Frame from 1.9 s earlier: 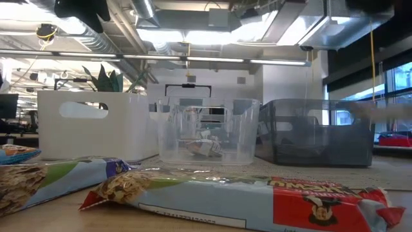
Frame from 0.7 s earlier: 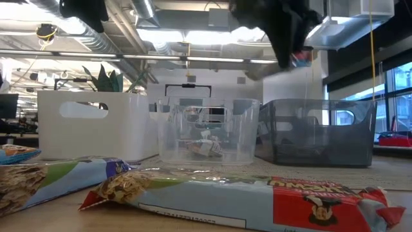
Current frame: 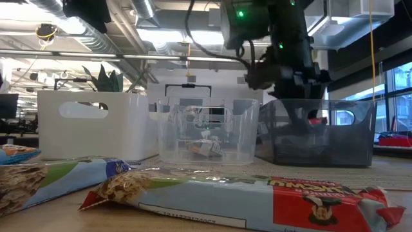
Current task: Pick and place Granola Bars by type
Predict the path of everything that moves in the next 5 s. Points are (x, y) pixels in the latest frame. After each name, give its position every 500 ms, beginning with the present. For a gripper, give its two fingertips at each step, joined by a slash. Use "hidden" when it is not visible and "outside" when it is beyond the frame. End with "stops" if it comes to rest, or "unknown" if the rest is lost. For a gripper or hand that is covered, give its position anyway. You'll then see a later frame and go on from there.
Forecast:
light blue granola bar with red end: (300, 126) (301, 137) (302, 141) stops
robot's left gripper: (106, 32)/(109, 23) (106, 32)/(109, 23) (106, 32)/(109, 23) (104, 32)/(109, 22) (26, 42)/(41, 36) outside outside outside outside outside outside
robot's right gripper: (302, 131)/(309, 128) (307, 141)/(315, 138) (305, 137)/(317, 132) (280, 75)/(288, 76) outside outside/(328, 12) outside/(324, 10) outside/(317, 1) outside outside/(309, 2) outside/(308, 4)

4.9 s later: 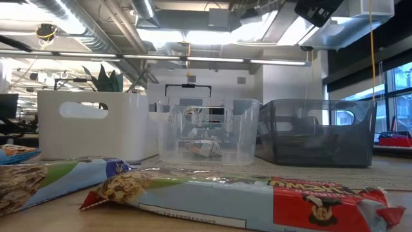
small silvery granola bar: hidden hidden hidden hidden hidden (206, 119) (208, 127) (209, 135) stops
robot's left gripper: outside outside outside (187, 40)/(193, 29) (201, 93)/(209, 89) (204, 121)/(212, 118) (202, 121)/(216, 115) (178, 35)/(191, 22) (121, 16)/outside (100, 38)/(101, 20) (100, 38)/(101, 21)
robot's right gripper: outside/(308, 4) outside/(309, 6) outside/(300, 12) outside/(305, 17) outside/(305, 17) outside/(308, 21) outside/(308, 20) outside outside (255, 151)/(253, 153) (216, 161)/(235, 169)

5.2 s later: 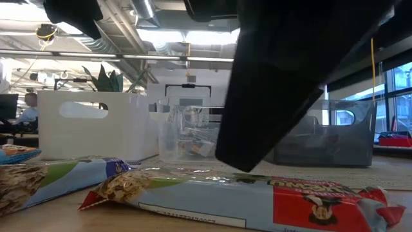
light blue granola bar with red end: (245, 201) (245, 201) (239, 199) (243, 140) (274, 3) (309, 64) (306, 119) (314, 127) (312, 137) stops
robot's left gripper: (100, 38)/(101, 21) (100, 37)/(100, 21) (100, 38)/(100, 21) (100, 38)/(100, 21) (94, 39)/(94, 21) (93, 39)/(94, 20) (93, 39)/(94, 20) (88, 39)/(88, 19) (86, 39)/(89, 19) (15, 34)/(25, 5) outside
robot's right gripper: (228, 169)/(242, 171) (223, 171)/(229, 164) outside/(235, 204) (258, 170)/(255, 166) outside/(280, 10) (300, 68)/(310, 69) (292, 123)/(302, 122) (302, 134)/(310, 132) (297, 114)/(304, 112) (314, 22)/(313, 33) (315, 3)/(313, 14)

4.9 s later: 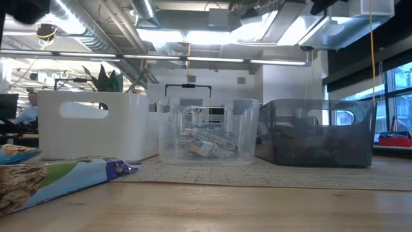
teal and orange granola bar: (14, 154) (14, 154) (13, 154) (11, 110) (32, 23) hidden (207, 81) (204, 115) (222, 135) (233, 144) (233, 144)
robot's left gripper: outside outside outside outside (56, 1)/outside (192, 5)/outside (202, 89)/(210, 82) (200, 115)/(209, 109) (198, 115)/(210, 107) (206, 64)/(223, 45) (128, 37)/(156, 11)
robot's right gripper: (315, 1)/(314, 13) (315, 4)/(313, 15) (315, 4)/(313, 15) (323, 11)/(319, 20) stops

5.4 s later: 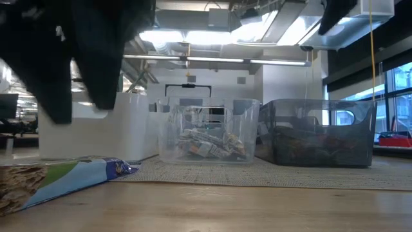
light blue granola bar with dark blue end: (55, 181) (52, 181) (52, 168) (64, 101) (76, 34) (89, 36) (104, 84) (113, 113) hidden hidden hidden
robot's left gripper: (75, 120)/(109, 107) (67, 154)/(100, 151) (59, 181)/(94, 180) (51, 170)/(74, 169) (109, 9)/outside (125, 46)/(134, 45) (130, 98)/(139, 98) (123, 115)/(132, 115) (121, 115)/(132, 116) (142, 56)/(151, 50) (148, 13)/outside
robot's right gripper: (325, 26)/(321, 32) (331, 41)/(327, 46) (331, 41)/(327, 46) (332, 41)/(328, 46) (332, 41)/(327, 46) (319, 32)/(316, 40) (318, 32)/(317, 40) (318, 31)/(317, 40) (323, 30)/(321, 40) outside/(329, 13) outside

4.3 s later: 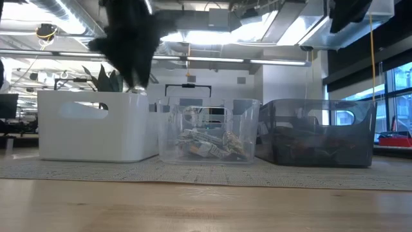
robot's left gripper: (131, 88)/(143, 87) (163, 6)/outside (127, 31)/(124, 17) (107, 53)/(104, 40) (99, 52)/(94, 39) (106, 55)/(103, 45) (113, 65)/(111, 55) (114, 67)/(112, 58) stops
robot's right gripper: (338, 19)/(334, 34) outside outside/(318, 13) (337, 34)/(329, 51) (347, 28)/(335, 45) (326, 49)/(319, 60) (321, 60)/(315, 69) stops

